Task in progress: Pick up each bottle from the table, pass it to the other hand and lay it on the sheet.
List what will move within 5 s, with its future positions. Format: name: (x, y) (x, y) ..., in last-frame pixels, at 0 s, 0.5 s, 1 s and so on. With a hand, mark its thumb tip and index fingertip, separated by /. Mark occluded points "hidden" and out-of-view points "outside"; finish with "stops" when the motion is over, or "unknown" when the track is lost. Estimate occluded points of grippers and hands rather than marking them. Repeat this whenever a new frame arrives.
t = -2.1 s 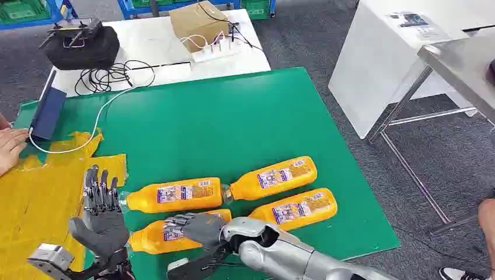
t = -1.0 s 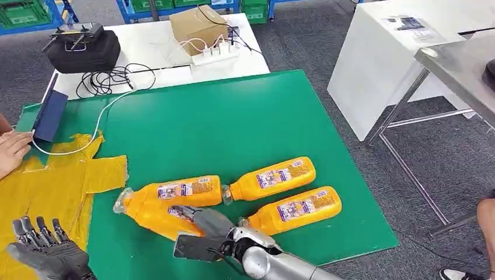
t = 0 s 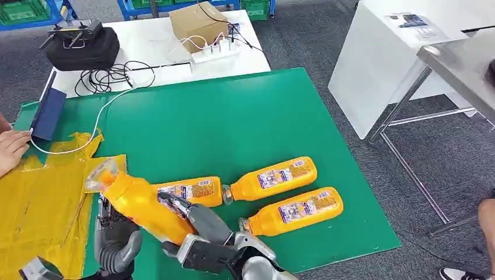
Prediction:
orange detergent bottle: (145, 207) (135, 209) (137, 219) (106, 208) (83, 163) (95, 164) (96, 169) (93, 172) (84, 176) (66, 182) (51, 186)
orange detergent bottle: (173, 195) (173, 195) (173, 195) (173, 195) (173, 195) (173, 195) (170, 202) (165, 211) (158, 212) (147, 203) (137, 192)
left robot hand: (138, 234)/(103, 197) (133, 237)/(94, 202) (144, 231)/(110, 196) (120, 210)/(85, 179) (106, 172)/(67, 135) (123, 169)/(116, 134) (127, 172)/(129, 141) (126, 173)/(129, 145) (104, 169)/(106, 141) (48, 158)/(49, 124) (13, 151)/(10, 113)
right robot hand: (163, 245)/(159, 196) (152, 248)/(148, 198) (151, 251)/(146, 206) (153, 240)/(145, 189) (172, 216)/(163, 156) (167, 192)/(163, 146) (178, 204)/(170, 162) (195, 225)/(180, 184) (201, 235)/(184, 194) (190, 229)/(181, 188) (179, 222)/(178, 180)

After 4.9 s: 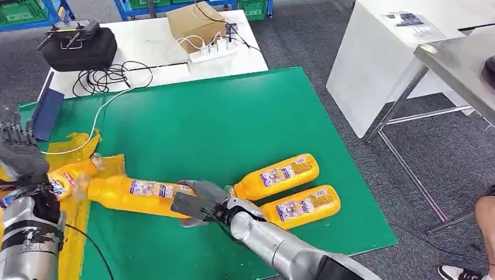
orange detergent bottle: (51, 186) hidden hidden (45, 98) (60, 89) (84, 74) (94, 68) (95, 68) (97, 68) (96, 70) (88, 76)
orange detergent bottle: (138, 196) (133, 178) (129, 161) (120, 164) (117, 171) (118, 175) (115, 177) (102, 195) (88, 217) (76, 216) (47, 228)
orange detergent bottle: (292, 210) (292, 210) (292, 210) (292, 210) (292, 210) (292, 210) (292, 210) (292, 210) (292, 210) (289, 207) (283, 199)
orange detergent bottle: (275, 177) (275, 177) (275, 177) (275, 177) (275, 177) (275, 177) (275, 177) (275, 177) (275, 177) (273, 176) (265, 171)
left robot hand: (4, 149)/(3, 111) (48, 161)/(40, 124) (92, 173)/(76, 137) (117, 182)/(99, 134) (129, 188)/(111, 136) (134, 191)/(118, 145) (137, 192)/(112, 156) (126, 208)/(104, 176) (108, 230)/(106, 191) (112, 214)/(107, 173) (124, 189)/(110, 143)
right robot hand: (181, 224)/(179, 183) (174, 214)/(176, 171) (166, 205)/(174, 159) (161, 210)/(167, 163) (157, 218)/(162, 170) (152, 225)/(158, 176) (166, 217)/(169, 164) (203, 212)/(200, 156) (257, 221)/(245, 171) (289, 220)/(275, 178) (288, 213)/(281, 176)
human hand: outside outside outside (5, 80)/(33, 88) (15, 75)/(34, 77) (33, 65)/(34, 57) (28, 87)/(24, 83) (16, 114)/(13, 118) (17, 117)/(14, 121) (19, 117)/(15, 121) outside

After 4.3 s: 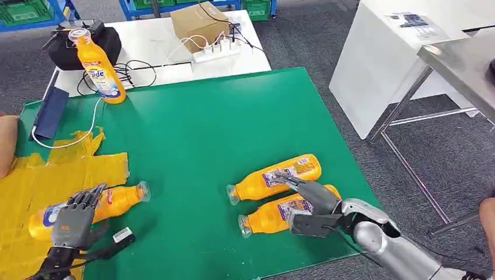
orange detergent bottle: (99, 68) (91, 73) (84, 79) (76, 84) (79, 70) stops
orange detergent bottle: (87, 210) (59, 223) (30, 236) (2, 249) (3, 244) hidden (54, 81) (66, 84) (75, 86) stops
orange detergent bottle: (292, 210) (285, 202) (279, 194) (273, 186) (217, 150) (170, 164) (146, 186) (145, 196) (145, 190) (105, 196) (89, 196)
orange detergent bottle: (276, 178) (268, 173) (260, 168) (252, 162) (261, 163) stops
left robot hand: (107, 224)/(105, 185) (119, 199)/(109, 155) (131, 173)/(112, 126) (144, 148)/(116, 96) (129, 195)/(116, 142) (141, 207)/(122, 156) (145, 205)/(133, 149) (153, 206)/(145, 158) (160, 204)/(141, 169) (129, 206)/(116, 172) (111, 196)/(107, 162)
right robot hand: (290, 222)/(272, 179) (288, 216)/(279, 177) (286, 210)/(285, 176) (285, 203)/(292, 174) (224, 193)/(244, 159) (190, 208)/(202, 169) (170, 231)/(179, 188) (165, 243)/(174, 199) (173, 230)/(176, 180) (215, 200)/(214, 145) (253, 187)/(250, 137)
human hand: (19, 117)/(15, 121) outside outside outside (19, 224)/(9, 249) outside (43, 63)/(62, 70) (43, 77)/(67, 83) (53, 119)/(69, 122) (61, 137)/(69, 140) (59, 145)/(66, 154)

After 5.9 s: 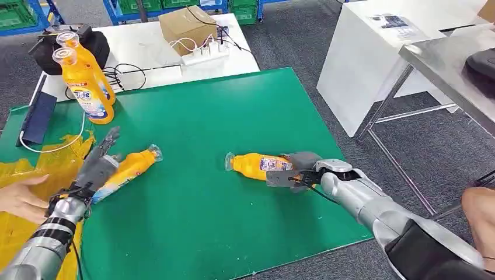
orange detergent bottle: (118, 178) (123, 186) (85, 192) hidden hidden hidden hidden (74, 102) stops
orange detergent bottle: (272, 168) (232, 140) (189, 139) (164, 157) (144, 178) (118, 196) (85, 209) (51, 221) (46, 226) (51, 228) (56, 221)
left robot hand: (120, 158)/(118, 128) (50, 169)/(82, 132) (80, 181)/(96, 136) (108, 188)/(111, 142) (129, 193)/(124, 149) (131, 202)/(124, 160) (104, 215)/(102, 174) (77, 227)/(80, 189) (75, 234)/(74, 190) (49, 225)/(51, 174) (2, 201)/(17, 155)
right robot hand: (292, 190)/(282, 155) (237, 176)/(252, 140) (198, 184)/(212, 139) (176, 203)/(188, 155) (157, 223)/(169, 175) (154, 227)/(164, 177) (176, 208)/(183, 153) (198, 188)/(201, 128) stops
human hand: (49, 176)/(53, 203) (54, 194)/(62, 209) (21, 192)/(30, 205) outside outside outside outside (53, 98)/(81, 105) (12, 142)/(29, 138) outside (34, 200)/(37, 216)

